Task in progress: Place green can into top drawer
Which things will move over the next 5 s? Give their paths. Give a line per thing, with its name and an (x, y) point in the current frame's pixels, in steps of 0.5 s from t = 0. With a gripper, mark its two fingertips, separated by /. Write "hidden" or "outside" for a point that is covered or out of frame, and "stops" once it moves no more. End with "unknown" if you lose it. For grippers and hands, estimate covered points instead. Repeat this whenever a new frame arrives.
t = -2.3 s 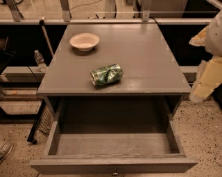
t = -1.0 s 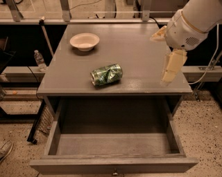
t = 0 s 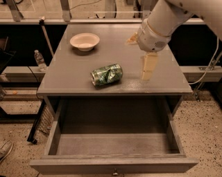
green can: (106, 75) (106, 75) (106, 75) (106, 75) (106, 74) (106, 74) (108, 75) (111, 81) (111, 95) (112, 100) (112, 112)
robot gripper: (127, 43)/(145, 82) (112, 46)/(134, 82) (103, 49)/(127, 83) (99, 56)/(120, 84) (101, 68)/(111, 82) (101, 68)/(110, 82) (104, 69)/(113, 84) (107, 75)/(116, 90) (107, 88)/(114, 104) (107, 93)/(115, 109) (108, 104)/(116, 121)

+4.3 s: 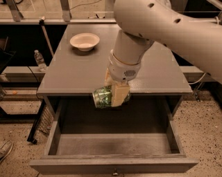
green can: (111, 96) (112, 108) (112, 119) (111, 126) (111, 130) (110, 133) (109, 134) (107, 133) (106, 133) stops
robot gripper: (107, 89)/(115, 105) (107, 100)/(116, 117) (108, 111)/(115, 128) (108, 119)/(113, 135) (108, 124)/(113, 139) (107, 127)/(111, 140) (106, 127)/(110, 141) (104, 127)/(107, 140) (103, 125)/(106, 139) (103, 123)/(106, 139) (102, 122)/(106, 138)

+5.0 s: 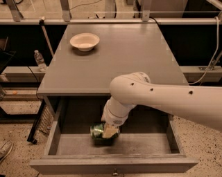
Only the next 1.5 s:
green can: (105, 132) (107, 132) (110, 133) (111, 133)
robot gripper: (102, 122)/(106, 138) (107, 117)/(112, 142) (112, 111)/(117, 146) (115, 108)/(121, 149)

